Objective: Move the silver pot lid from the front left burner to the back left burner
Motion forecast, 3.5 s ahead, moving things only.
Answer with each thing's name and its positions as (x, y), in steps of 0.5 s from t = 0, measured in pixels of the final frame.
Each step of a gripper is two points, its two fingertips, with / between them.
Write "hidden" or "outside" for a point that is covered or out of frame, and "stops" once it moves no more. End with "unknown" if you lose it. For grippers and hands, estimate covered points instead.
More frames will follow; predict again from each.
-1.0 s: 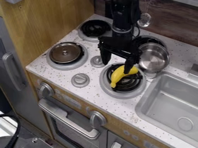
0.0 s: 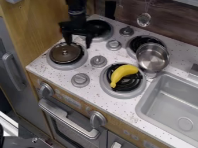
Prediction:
silver pot lid: (65, 53) (65, 53) (65, 53) (66, 53) (78, 46) (90, 36) (92, 35) (93, 33)
black robot gripper: (69, 45)/(88, 49) (56, 50)/(74, 52) (58, 55)/(73, 55) (62, 54)/(70, 54) (75, 46)/(80, 46) (87, 37)/(93, 37) (89, 35)/(94, 35) (90, 33)/(96, 33)

